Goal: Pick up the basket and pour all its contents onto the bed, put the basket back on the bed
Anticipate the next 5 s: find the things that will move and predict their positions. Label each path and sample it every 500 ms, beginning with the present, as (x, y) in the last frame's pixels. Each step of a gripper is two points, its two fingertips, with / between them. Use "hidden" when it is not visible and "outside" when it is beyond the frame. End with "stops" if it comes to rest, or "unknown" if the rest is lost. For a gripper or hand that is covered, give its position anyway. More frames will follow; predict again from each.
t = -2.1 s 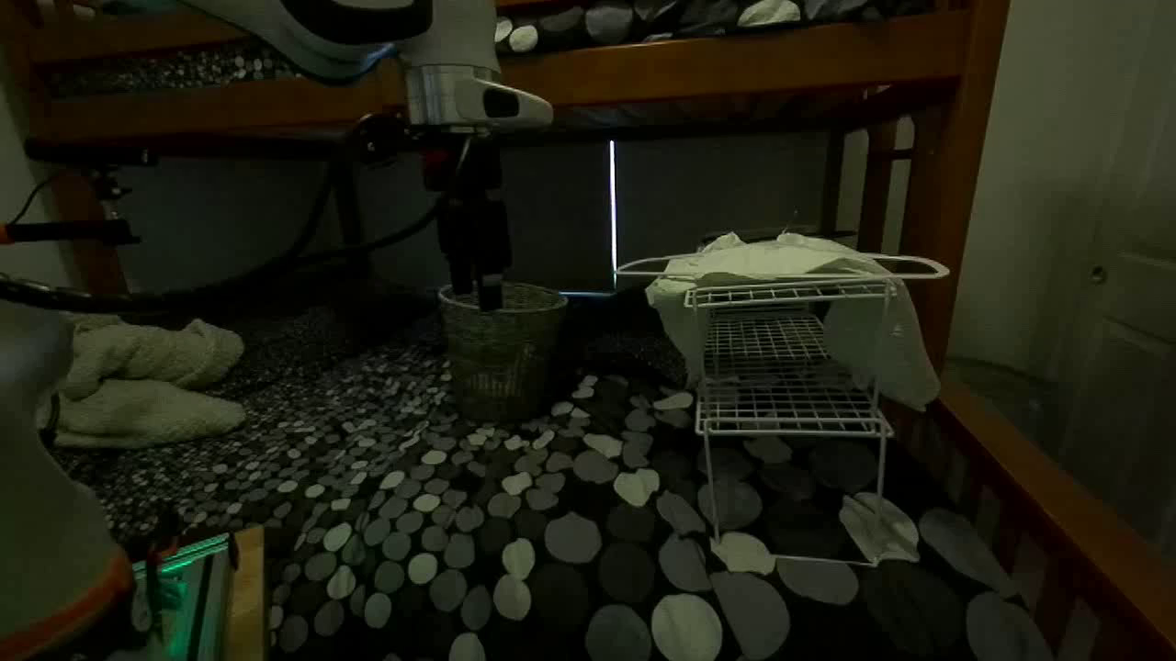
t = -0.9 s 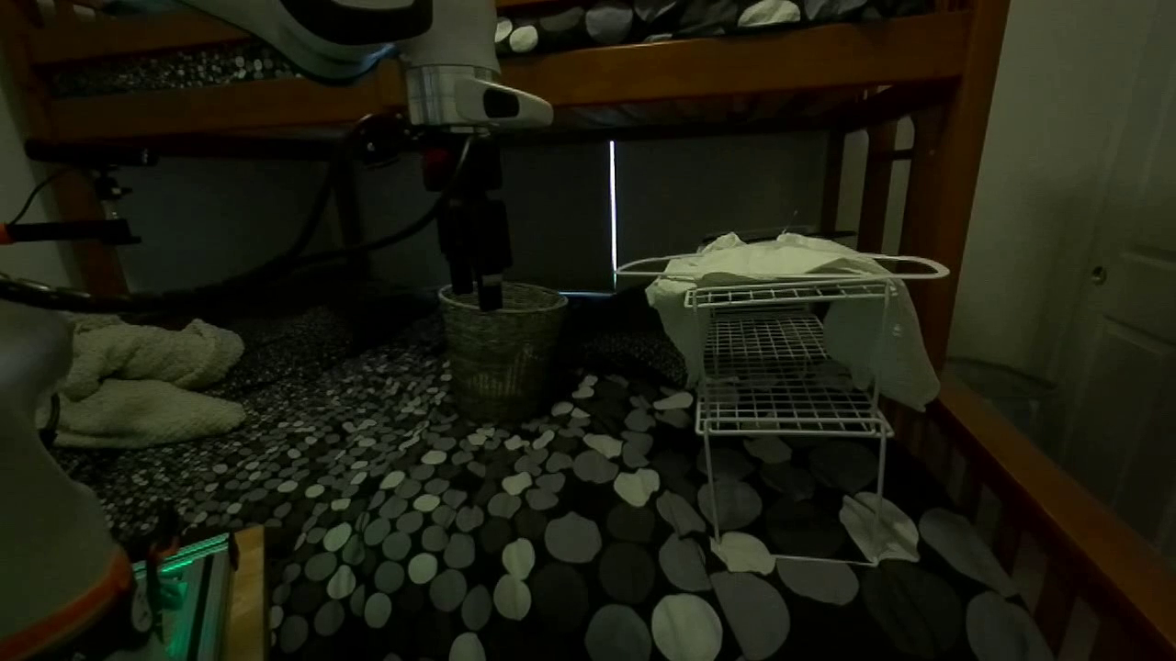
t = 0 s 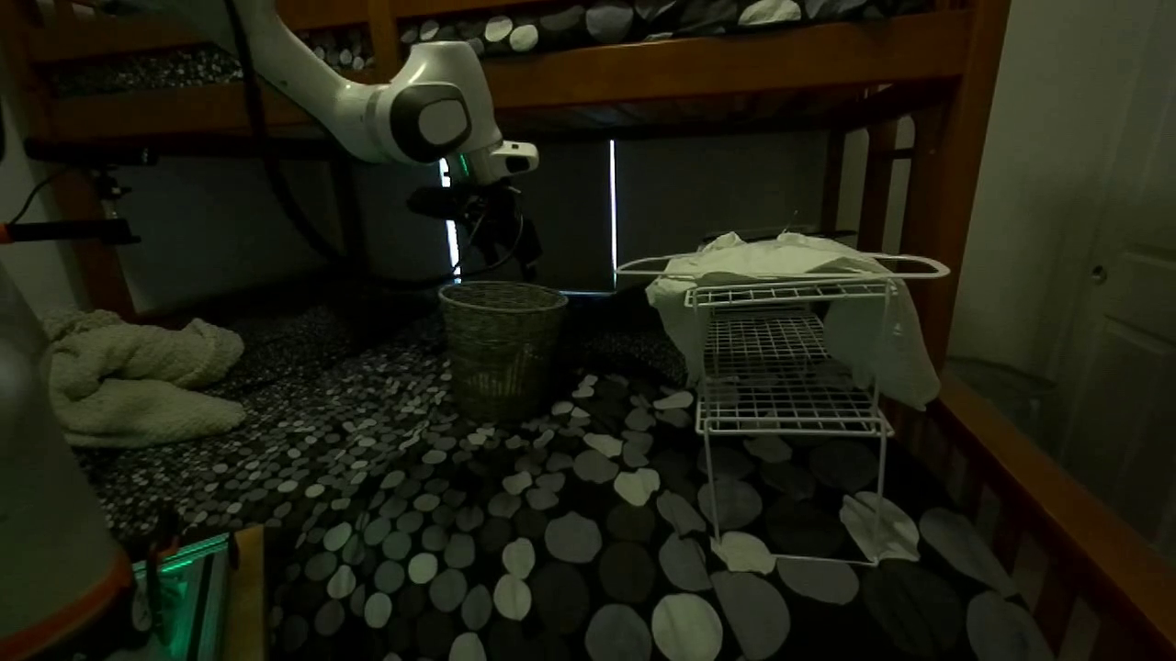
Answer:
wicker basket: (503, 351) (503, 351) (503, 351) (503, 351) (504, 351) (505, 351) (506, 349) (511, 343) (512, 332) (502, 321) (483, 316)
gripper: (532, 278)/(498, 268) (535, 280)/(503, 267) (531, 294)/(511, 271) (533, 316)/(522, 300) (516, 336)/(507, 322) (522, 339)/(517, 330) (523, 328)/(522, 327) (546, 308)/(544, 307) (539, 269)/(537, 270) (524, 260)/(523, 263) (495, 219)/(494, 224)

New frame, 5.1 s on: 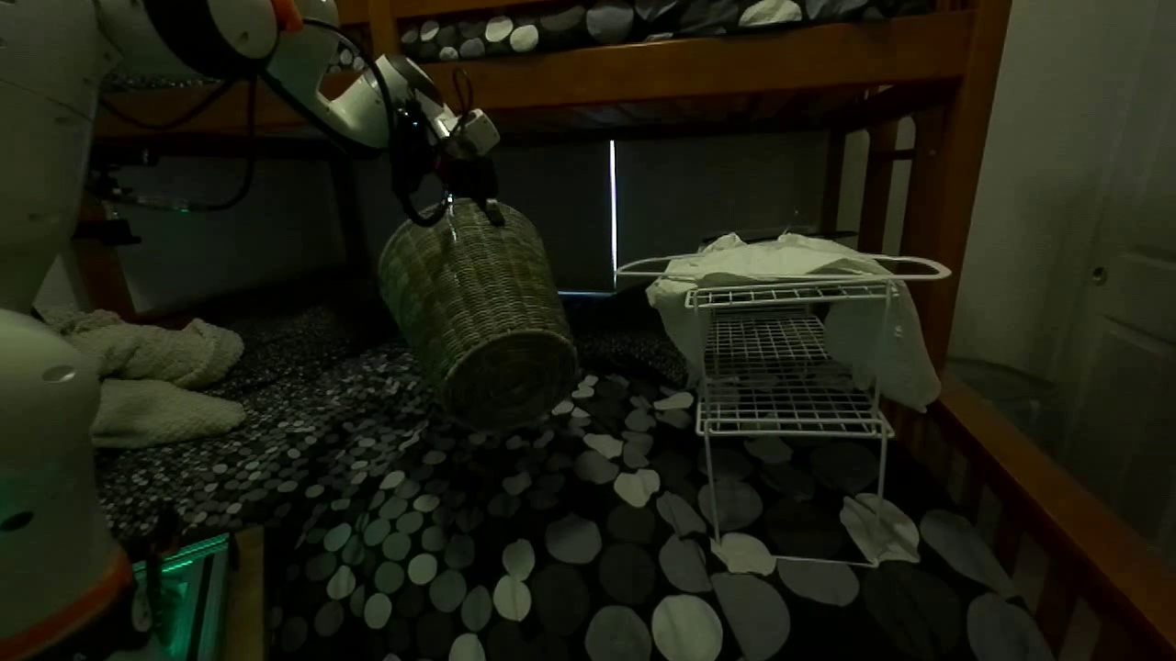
wicker basket: (478, 314) (485, 321) (490, 329) (503, 329) (516, 282) (538, 273) (544, 265) (543, 245) (531, 232) (508, 222) (504, 233)
lint roller: hidden hidden hidden hidden hidden hidden hidden hidden hidden (478, 416) (481, 470)
white plush toy: hidden hidden hidden hidden hidden hidden hidden hidden hidden (464, 345) (430, 395)
gripper: (501, 219)/(500, 225) (503, 239)/(500, 244) (506, 238)/(503, 243) (520, 240)/(517, 246) (522, 204)/(520, 209) (538, 208)/(536, 211) (537, 208)/(535, 212) (514, 196)/(513, 199) (506, 186)/(506, 189) (485, 184)/(485, 188) (485, 191)/(485, 195)

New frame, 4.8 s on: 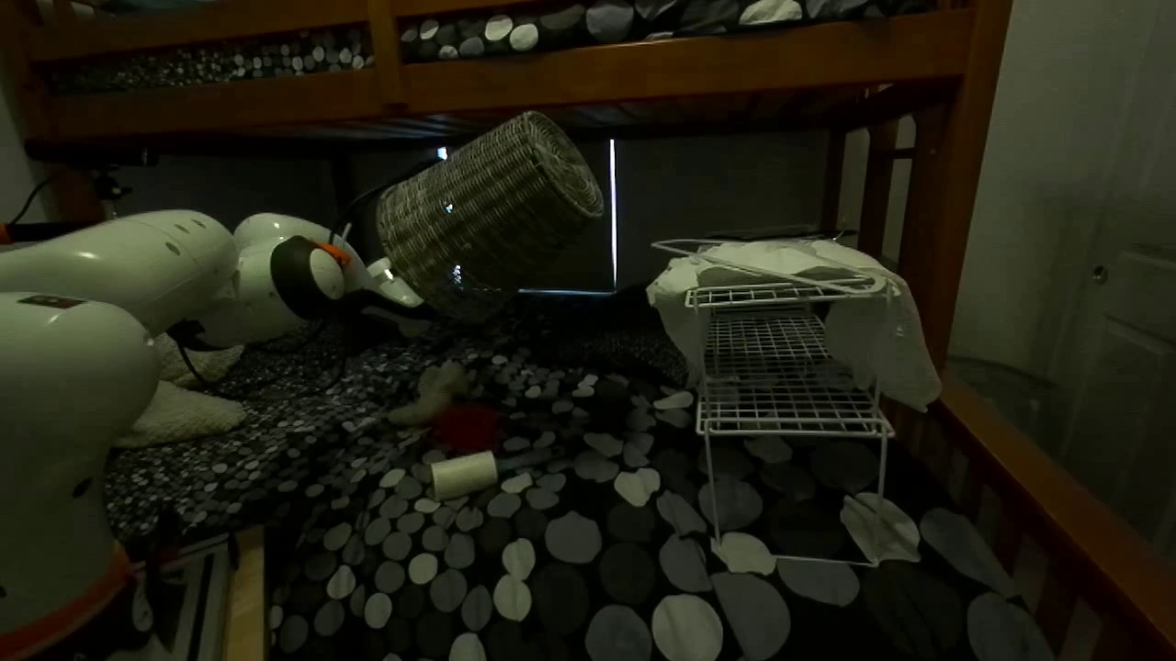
wicker basket: (485, 215) (533, 260) (537, 275) (524, 279) (520, 286) (517, 292) (518, 300) (507, 304) (496, 310) (480, 296) (463, 316)
gripper: (477, 183)/(476, 186) (502, 212)/(503, 215) (490, 215)/(491, 219) (483, 228)/(483, 233) (480, 218)/(481, 223) (484, 227)/(484, 232) (495, 232)/(495, 236) (487, 247)/(486, 251) (486, 258)/(485, 261) (480, 238)/(479, 240) (478, 261)/(476, 262)

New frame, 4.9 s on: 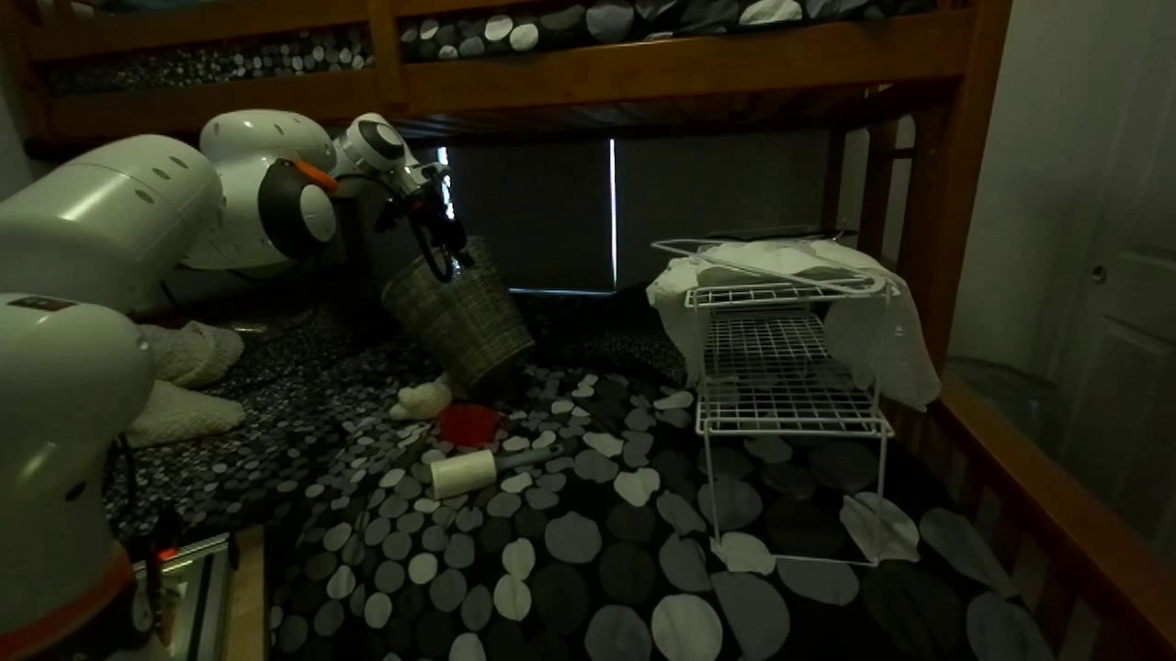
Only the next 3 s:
wicker basket: (459, 312) (473, 325) (481, 330) (481, 335) (475, 339) (472, 344) (480, 349)
gripper: (473, 260)/(471, 262) (487, 276)/(485, 277) (503, 283)/(494, 289) (494, 277)/(479, 303) (477, 244)/(470, 285) (499, 235)/(497, 284) (513, 221)/(516, 274)

